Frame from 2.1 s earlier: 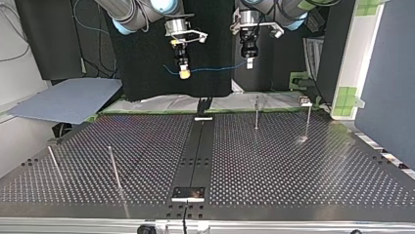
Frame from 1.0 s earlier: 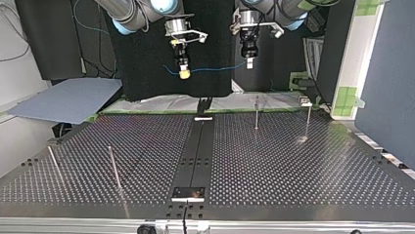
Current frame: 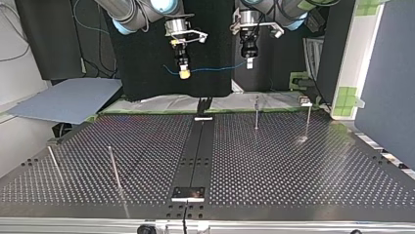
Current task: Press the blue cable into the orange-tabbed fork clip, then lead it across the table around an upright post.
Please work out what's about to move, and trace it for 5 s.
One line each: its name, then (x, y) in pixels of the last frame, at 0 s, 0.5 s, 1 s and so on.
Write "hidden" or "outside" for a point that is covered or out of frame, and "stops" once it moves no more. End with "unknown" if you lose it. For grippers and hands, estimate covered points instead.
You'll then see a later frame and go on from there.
blue cable: (204, 69) (204, 69) (204, 69) (204, 69) (204, 69) (204, 69) (204, 69) (207, 65) (208, 62) (208, 62) (210, 68)
robot's right gripper: (186, 75) (186, 75) (186, 75) (186, 75) (186, 75) (186, 75) (186, 74) (188, 72) (191, 60) (190, 60) (192, 74)

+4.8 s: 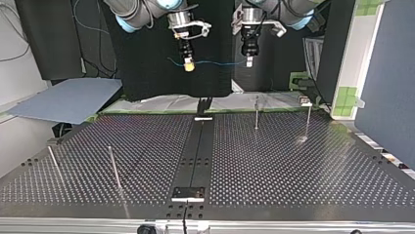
blue cable: (207, 62) (213, 76) (221, 82) (228, 82) (229, 87) (229, 92) (229, 94) (228, 97) (226, 99) (225, 101) (224, 104)
robot's left gripper: (249, 66) (254, 76) (261, 81) (273, 79) (276, 86) (276, 95) (277, 99) (278, 103) (276, 105) (278, 110) (278, 113)
robot's right gripper: (190, 66) (196, 82) (203, 87) (205, 87) (201, 89) (202, 97) (200, 100) (197, 101) (192, 104) (189, 107) (186, 113)

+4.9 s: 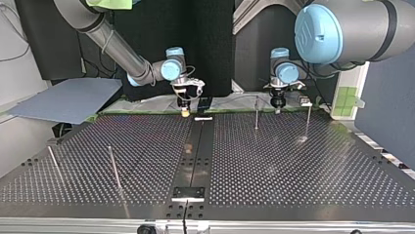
blue cable: (224, 103) (223, 108) (222, 109) (222, 109) (221, 110) (220, 110) (219, 111) stops
robot's left gripper: (278, 112) (279, 117) (279, 118) (278, 116) (274, 108) (272, 103) (268, 96) (263, 95) stops
robot's right gripper: (187, 112) (183, 117) stops

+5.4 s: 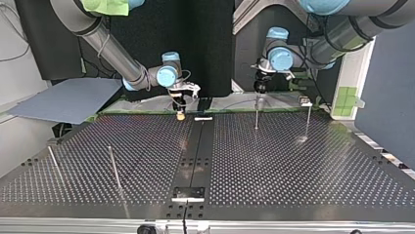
blue cable: (216, 112) (210, 113) (209, 113) (209, 113) (209, 113) (209, 113) (208, 113) (207, 113) (207, 113) (207, 113) (204, 119)
robot's left gripper: (259, 98) (245, 100) (244, 95) (245, 100) (247, 103) (246, 101) (245, 104) (245, 106) (245, 107) (244, 106) (241, 114)

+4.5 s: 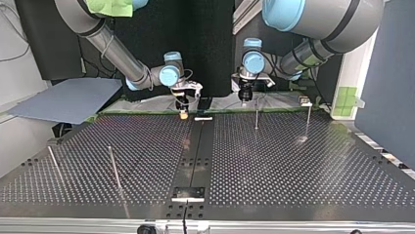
blue cable: (207, 112) (203, 119) (199, 127) (196, 135) (194, 141) (191, 147) (188, 153) (180, 159) (168, 166) (156, 173) (145, 177)
robot's left gripper: (244, 106) (241, 115) (233, 121) (229, 127) (228, 130) (225, 137) (224, 144) (219, 153) (213, 160) (206, 169) (198, 174)
robot's right gripper: (185, 114) (183, 119) (179, 131) (176, 140) (173, 148) (169, 154) (163, 161) (157, 165) (144, 171) (129, 178) (116, 182)

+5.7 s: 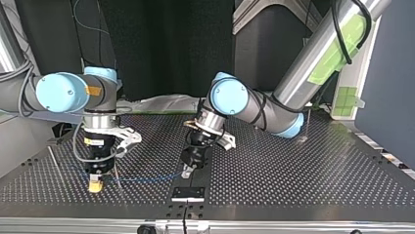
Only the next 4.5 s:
blue cable: (130, 180) (127, 179) (123, 178) (124, 177) (132, 175) (131, 174) (123, 172) (123, 168) (122, 164) (122, 160)
robot's left gripper: (186, 177) (184, 174) (179, 170) (184, 165) (195, 160) (193, 162) (187, 161) (179, 160) (178, 159) (179, 155)
robot's right gripper: (99, 183) (93, 182) (88, 181) (87, 181) (98, 179) (97, 178) (85, 176) (81, 165) (85, 152) (109, 135)

